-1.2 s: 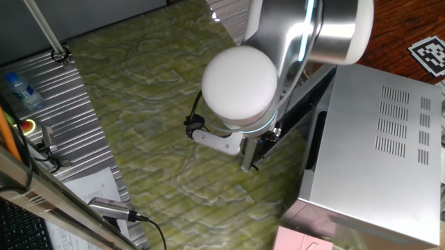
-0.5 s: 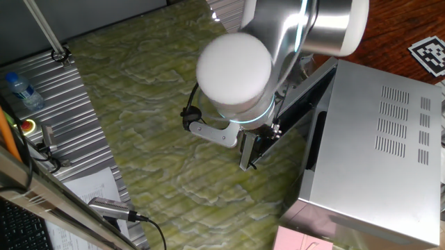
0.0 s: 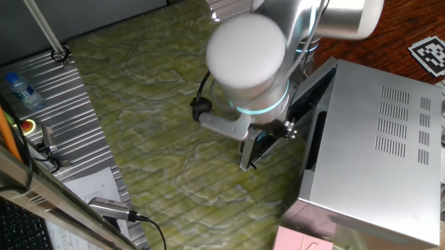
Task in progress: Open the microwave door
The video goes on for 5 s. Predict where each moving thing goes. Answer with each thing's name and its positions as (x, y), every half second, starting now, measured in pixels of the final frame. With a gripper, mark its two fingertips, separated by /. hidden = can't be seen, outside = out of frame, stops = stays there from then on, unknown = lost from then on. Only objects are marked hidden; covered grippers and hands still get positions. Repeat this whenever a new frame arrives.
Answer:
gripper: (284, 133)/(262, 126) (290, 126)/(277, 120) (281, 123)/(281, 123) (280, 124)/(280, 124) (270, 122)/(270, 122) (248, 109)/(248, 109) (243, 106)/(243, 106) (241, 106)/(241, 106) (223, 95)/(223, 95) (217, 93)/(217, 93) (216, 92)/(216, 92)

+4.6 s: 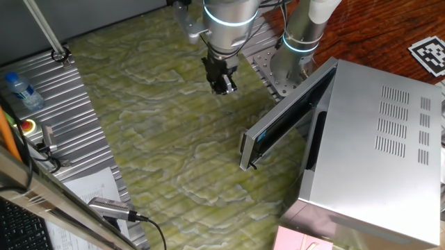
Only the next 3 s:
gripper: (217, 93)/(217, 93) (214, 91)/(214, 91) (192, 88)/(192, 88) (191, 84)/(191, 84) (191, 85)/(191, 85) (176, 71)/(176, 71) (165, 55)/(165, 55)

